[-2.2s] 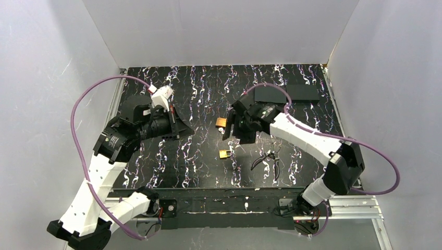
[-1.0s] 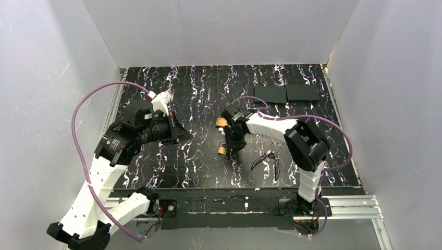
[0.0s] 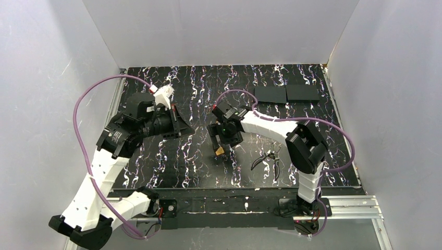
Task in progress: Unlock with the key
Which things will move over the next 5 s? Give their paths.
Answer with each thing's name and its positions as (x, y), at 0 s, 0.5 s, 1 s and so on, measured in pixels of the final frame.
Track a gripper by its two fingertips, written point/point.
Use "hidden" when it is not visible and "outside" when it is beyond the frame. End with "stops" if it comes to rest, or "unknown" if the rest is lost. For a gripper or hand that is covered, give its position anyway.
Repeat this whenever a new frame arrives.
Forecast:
small brass padlock: (220, 151) (220, 151) (220, 151) (220, 151) hidden hidden (229, 100) (229, 104) (227, 105) (222, 105) (221, 104)
small silver key: (195, 131) (193, 133) (192, 135) (192, 135) (190, 131) (188, 125) (195, 119) (204, 114) (210, 113) stops
robot's left gripper: (194, 131)/(194, 131) (191, 134)/(191, 134) (191, 135)/(191, 135) (191, 135)/(191, 135) (190, 134)/(190, 134) (187, 123)/(187, 123) (196, 119)/(196, 119) (205, 112)/(205, 112) (211, 113)/(211, 113) stops
robot's right gripper: (214, 150)/(230, 146) (214, 152)/(228, 148) (213, 153)/(225, 148) (216, 153)/(223, 150) (209, 138)/(217, 136) (223, 98)/(230, 103) (225, 101)/(230, 110) (225, 101)/(229, 110) (220, 102)/(224, 111) (215, 99)/(218, 108) (217, 99)/(220, 108)

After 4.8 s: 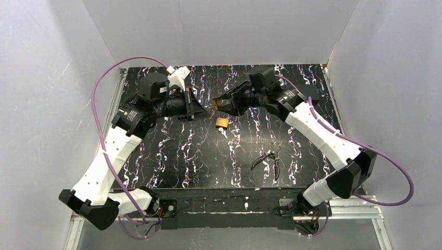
small brass padlock: (220, 104) (222, 104) (224, 102) (227, 88) (232, 68) (237, 48) (233, 42) (226, 40) stops
small silver key: (211, 114) (212, 111) (215, 109) (218, 102) (221, 91) (222, 71) (219, 59) (219, 59) (217, 59) stops
robot's left gripper: (210, 115)/(210, 115) (210, 112)/(210, 112) (213, 110)/(213, 110) (213, 108)/(213, 108) (218, 94)/(218, 94) (219, 66)/(219, 66) (215, 58)/(215, 58) (214, 60)/(214, 60) (212, 60)/(212, 60) stops
robot's right gripper: (215, 99)/(218, 108) (218, 99)/(221, 108) (220, 98)/(225, 106) (223, 92)/(226, 100) (231, 63)/(229, 68) (240, 45)/(232, 45) (235, 45)/(224, 44) (227, 41)/(217, 40) stops

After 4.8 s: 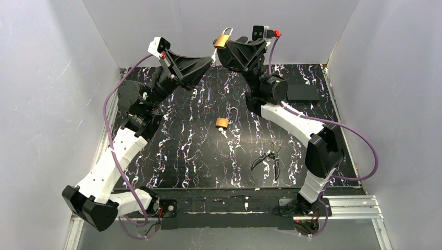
small brass padlock: (223, 39) (222, 39) (220, 41) (218, 43) (216, 46) (213, 49) (211, 51) (206, 52) (202, 51) stops
small silver key: (213, 57) (214, 57) (213, 59) (211, 60) (210, 61) (208, 64) (206, 65) (202, 66) (198, 65) stops
robot's left gripper: (210, 58)/(210, 58) (211, 59)/(211, 59) (210, 59)/(210, 59) (207, 59)/(207, 59) (205, 61)/(205, 61) (205, 62)/(205, 62) (204, 63)/(204, 63) (201, 63)/(201, 63) (198, 63)/(198, 63) stops
robot's right gripper: (227, 41)/(217, 40) (226, 43)/(216, 42) (225, 44)/(214, 43) (222, 48)/(211, 46) (219, 50)/(209, 49) (218, 53)/(207, 51) (216, 57)/(206, 55) (210, 58)/(201, 55) (205, 59)/(196, 55) (201, 59)/(194, 55) (199, 60)/(196, 57)

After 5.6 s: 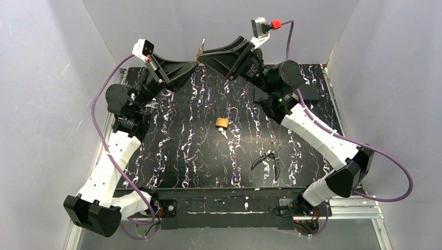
small brass padlock: (201, 50) (200, 54) (200, 57) (199, 75) (199, 92) (203, 100) (201, 101) (199, 101) (200, 102) stops
robot's left gripper: (198, 63)/(198, 63) (199, 62)/(199, 62) (201, 73)/(201, 72) (195, 97)/(199, 90) (181, 97)/(191, 92) (186, 92)/(194, 87) (192, 94)/(198, 90) (196, 92)/(197, 91) (195, 95)/(196, 95) (182, 96)/(188, 94) (187, 103)/(188, 102)
robot's right gripper: (197, 59)/(196, 56) (196, 56)/(198, 55) (196, 65)/(200, 65) (193, 83)/(198, 85) (200, 99)/(206, 99) (201, 104)/(205, 102) (198, 105)/(202, 102) (196, 106)/(200, 103) (199, 106)/(201, 103) stops

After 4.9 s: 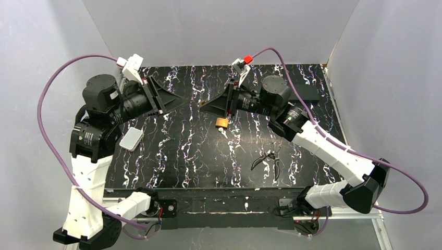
small brass padlock: (202, 103) (201, 103) (199, 102) (198, 102) (199, 102) (215, 111) (225, 117) hidden hidden (227, 148) (227, 148)
robot's left gripper: (182, 101)/(185, 100) (189, 101)/(190, 101) (192, 99)/(193, 98) (200, 95)/(202, 94) (207, 96)/(210, 95) (183, 105)/(197, 101) (169, 123)/(188, 118) (172, 140)/(189, 135) (172, 139)/(189, 134) (171, 139)/(189, 135) (169, 135)/(187, 132)
robot's right gripper: (200, 108)/(203, 105) (199, 110)/(202, 107) (198, 110)/(200, 106) (198, 110)/(199, 106) (195, 109)/(196, 106) (201, 107)/(204, 104) (222, 115)/(230, 113) (228, 139)/(236, 136) (226, 152)/(232, 149) (222, 152)/(232, 146) (221, 139)/(238, 131)

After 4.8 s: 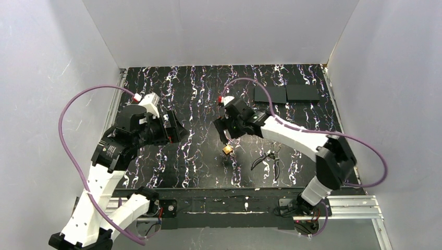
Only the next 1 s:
robot's right gripper: (221, 139)/(238, 130) (243, 121)/(264, 119) (258, 126)/(279, 129)

